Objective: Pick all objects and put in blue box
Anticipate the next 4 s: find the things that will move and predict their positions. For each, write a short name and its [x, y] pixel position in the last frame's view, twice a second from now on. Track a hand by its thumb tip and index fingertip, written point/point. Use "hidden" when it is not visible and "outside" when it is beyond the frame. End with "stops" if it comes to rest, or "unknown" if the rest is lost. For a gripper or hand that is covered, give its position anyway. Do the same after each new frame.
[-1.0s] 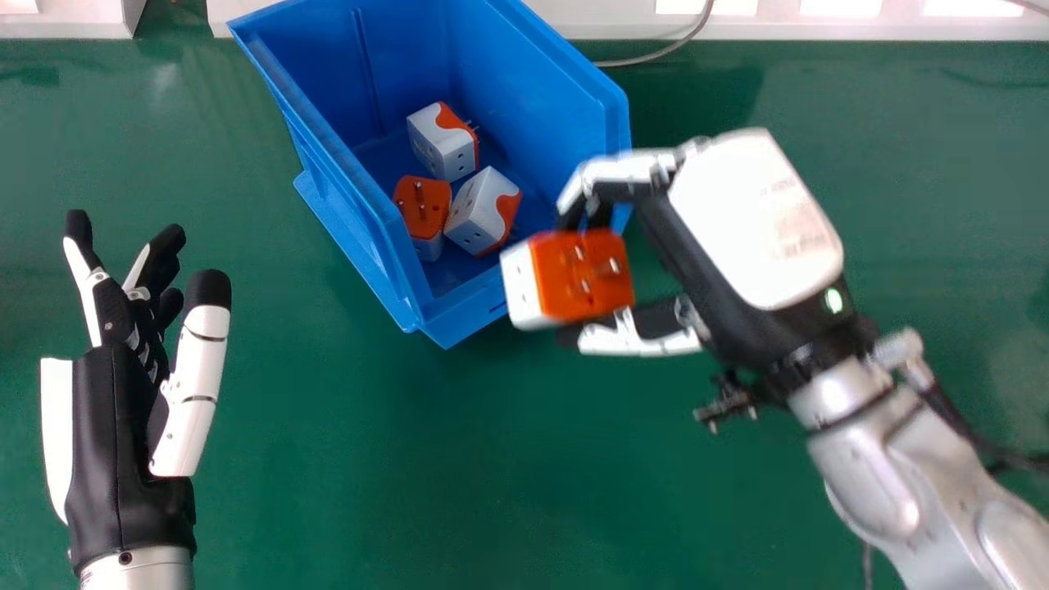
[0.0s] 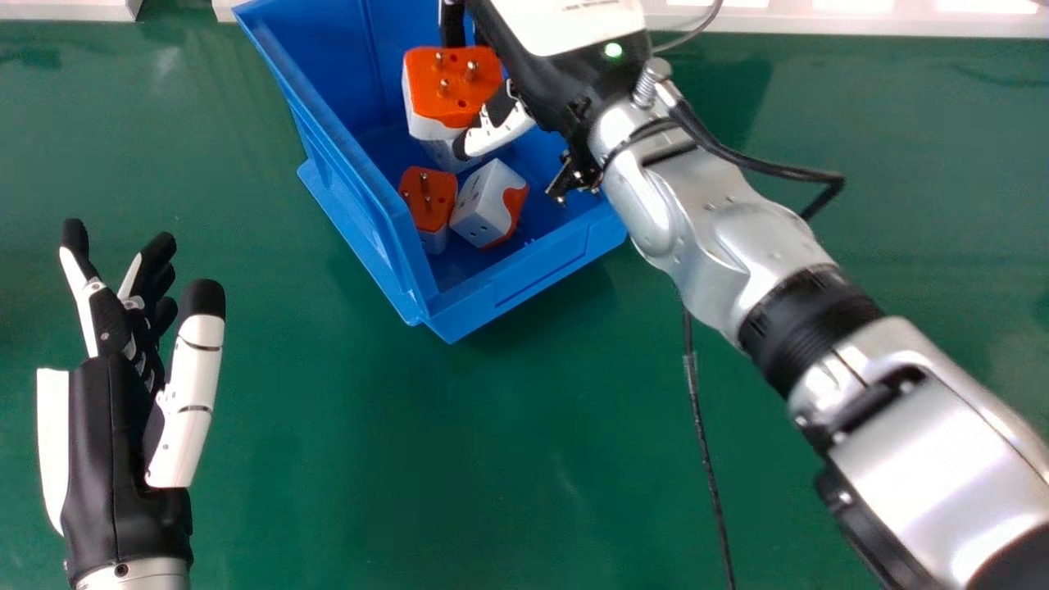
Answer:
orange and white plug adapter: [452, 93] [461, 131] [470, 169] [466, 178] [463, 183] stops
orange and white plug adapter: [488, 205] [508, 203] [527, 202] [532, 200] [531, 201] stops
orange and white plug adapter: [425, 208] [415, 199] [405, 190] [399, 186] [396, 187] [392, 191] stops
left robot hand: [205, 287]/[167, 239] [203, 291]/[164, 242] [200, 296]/[161, 245] [210, 290]/[167, 239] [231, 285]/[194, 234] [245, 282]/[209, 231] [255, 283]/[219, 230] [240, 283]/[217, 231] [156, 265]/[185, 218]
right robot hand: [457, 149]/[452, 49] [451, 170]/[453, 45] [444, 191]/[454, 40] [418, 166]/[457, 8] [457, 143]/[553, 0] [622, 209]/[726, 79] [777, 250]/[850, 148] [893, 200]/[883, 139] [946, 187]/[887, 120]

